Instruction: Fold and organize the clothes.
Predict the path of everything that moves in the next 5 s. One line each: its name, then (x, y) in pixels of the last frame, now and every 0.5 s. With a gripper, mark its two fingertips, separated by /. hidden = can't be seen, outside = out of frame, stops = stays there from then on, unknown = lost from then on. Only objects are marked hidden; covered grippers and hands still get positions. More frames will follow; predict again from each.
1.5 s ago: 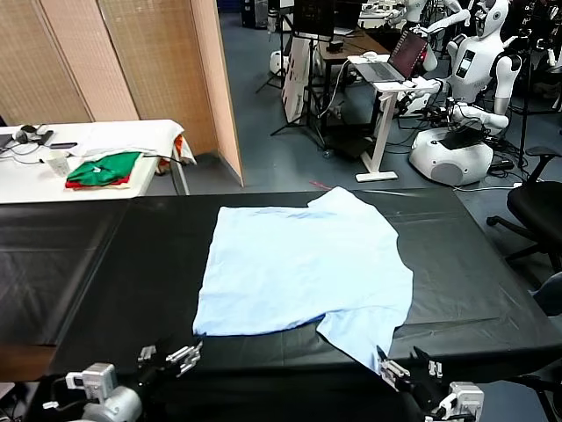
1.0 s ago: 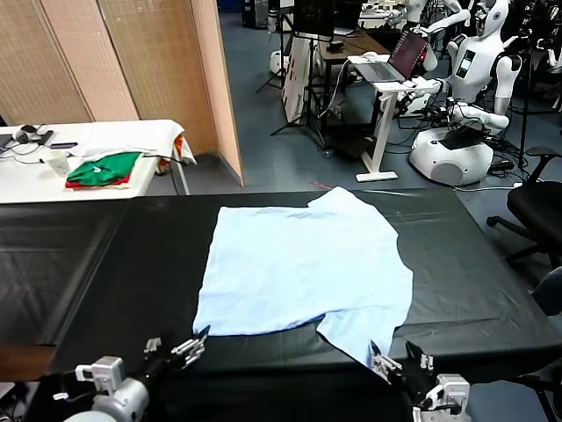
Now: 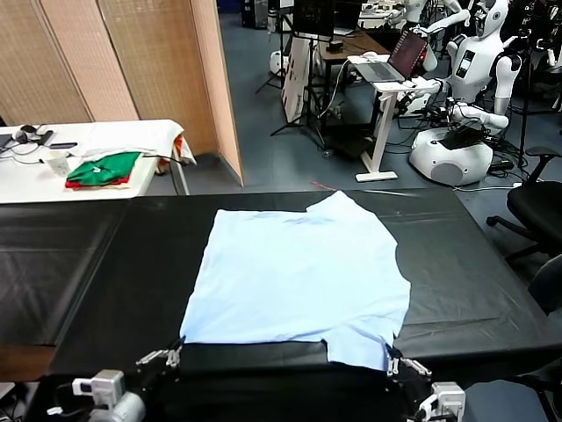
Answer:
light blue T-shirt: (304, 280) (301, 274) (299, 268) (296, 264) (295, 263) (295, 263) (294, 264) (287, 276) (276, 291) (272, 295) (272, 295)
robot's left gripper: (177, 341)/(181, 341) (170, 317)/(173, 317) (181, 277)/(185, 277) (183, 274)/(186, 275) (170, 280)/(197, 281) (173, 302)/(207, 303) (187, 309)/(191, 309) (165, 328)/(168, 328) (134, 350)/(154, 351) (130, 306)/(171, 305) (153, 255)/(185, 254)
robot's right gripper: (388, 345)/(384, 345) (387, 305)/(383, 305) (378, 275)/(375, 276) (370, 268)/(365, 269) (397, 279)/(364, 287) (401, 291)/(372, 297) (391, 298)/(388, 298) (383, 321)/(380, 322) (390, 330)/(359, 340) (395, 263)/(360, 272) (372, 227)/(342, 234)

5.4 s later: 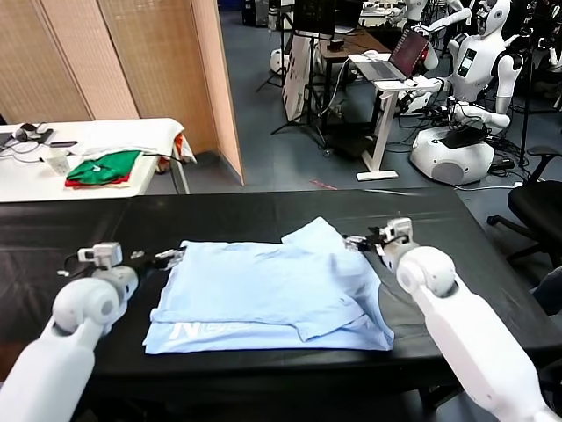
light blue T-shirt: (272, 295) (272, 295) (272, 295) (272, 295) (271, 293) (271, 306) (271, 308) (269, 311) (266, 314) stops
robot's left gripper: (162, 244)/(190, 243) (168, 242)/(196, 241) (180, 243)/(190, 243) (180, 243)/(183, 243) (172, 254)/(175, 254) (177, 284)/(180, 285) (169, 297)/(173, 298) (160, 297)/(164, 297) (155, 310)/(158, 310) (122, 300)/(160, 304) (148, 290)/(181, 288)
robot's right gripper: (358, 220)/(331, 227) (350, 224)/(324, 230) (336, 229)/(328, 231) (338, 215)/(335, 216) (355, 238)/(351, 240) (356, 278)/(352, 279) (354, 292)/(351, 294) (357, 296)/(353, 297) (355, 301)/(350, 303) (384, 266)/(350, 276) (371, 259)/(340, 263)

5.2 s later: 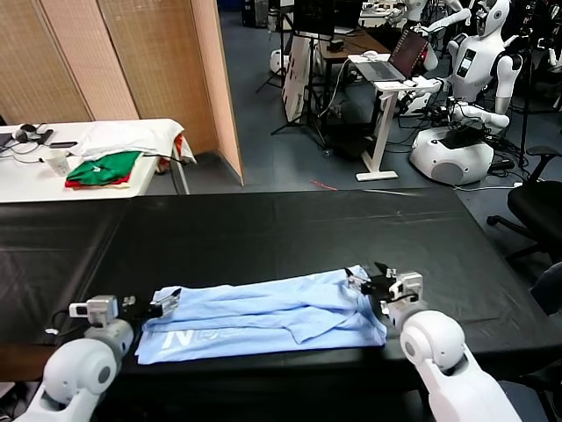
light blue T-shirt: (263, 317) (261, 313) (258, 309) (256, 309) (255, 308) (254, 308) (254, 308) (235, 306) (236, 305) (257, 305) (261, 304)
robot's left gripper: (152, 292)/(184, 289) (165, 287)/(171, 287) (152, 274)/(166, 275) (130, 285)/(165, 283) (130, 306)/(162, 296) (133, 311)/(162, 301) (142, 303)/(147, 302) (105, 282)/(110, 283) (186, 286)/(190, 286) (261, 277)/(265, 276) (284, 276)/(288, 276)
robot's right gripper: (369, 262)/(339, 265) (357, 262)/(354, 263) (375, 254)/(348, 257) (386, 258)/(352, 263) (383, 261)/(349, 266) (381, 261)/(348, 266) (380, 262)/(346, 267) (382, 270)/(348, 274) (404, 285)/(368, 287) (410, 298)/(373, 300) (407, 300)/(370, 302)

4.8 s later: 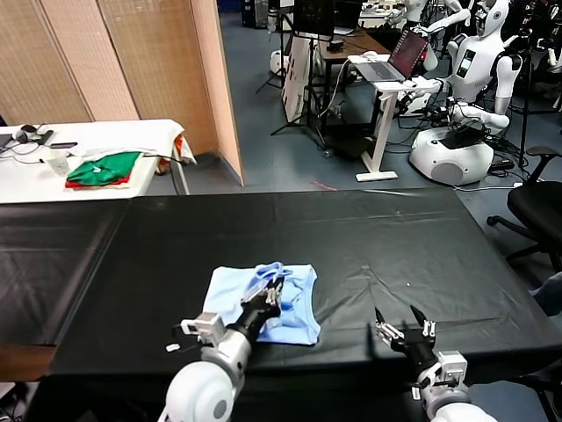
light blue T-shirt: (261, 304) (261, 304) (261, 304) (261, 304) (261, 304) (261, 304) (261, 304) (253, 304) (216, 302) (147, 296) (174, 291)
robot's left gripper: (277, 274)/(281, 274) (292, 286)/(297, 286) (273, 280)/(302, 276) (190, 269)/(224, 269) (176, 277)/(211, 276) (176, 281)/(208, 278) (195, 293)/(222, 285) (207, 294)/(222, 288) (200, 289)/(203, 288) (113, 264)/(117, 265) (155, 262)/(160, 262)
robot's right gripper: (408, 300)/(372, 301) (396, 295)/(360, 301) (359, 288)/(326, 300) (316, 272)/(285, 288) (335, 282)/(306, 304) (369, 284)/(335, 297) (384, 287)/(348, 293) (384, 287)/(348, 293) (385, 288)/(349, 293) (376, 288)/(341, 295) (374, 297)/(338, 304)

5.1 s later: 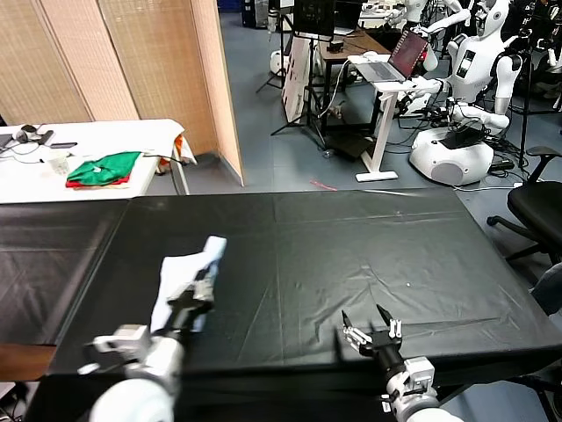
light blue T-shirt: (185, 290) (240, 302) (240, 302) (243, 301) (268, 298) (320, 292) (371, 287) stops
robot's left gripper: (182, 262)/(186, 262) (270, 278)/(282, 278) (228, 271)/(263, 274) (198, 272)/(234, 274) (187, 273)/(224, 275) (190, 276)/(226, 278) (194, 277)/(230, 279) (182, 286)/(218, 288) (160, 316)/(200, 320) (144, 338)/(185, 341) (144, 356)/(185, 360)
robot's right gripper: (373, 299)/(338, 305) (359, 299)/(325, 304) (317, 297)/(287, 302) (293, 305)/(273, 307) (309, 299)/(307, 299) (392, 274)/(389, 274) (440, 267)/(416, 270) (448, 255)/(407, 258) (448, 301)/(404, 300) (440, 352)/(393, 353) (429, 384)/(382, 385)

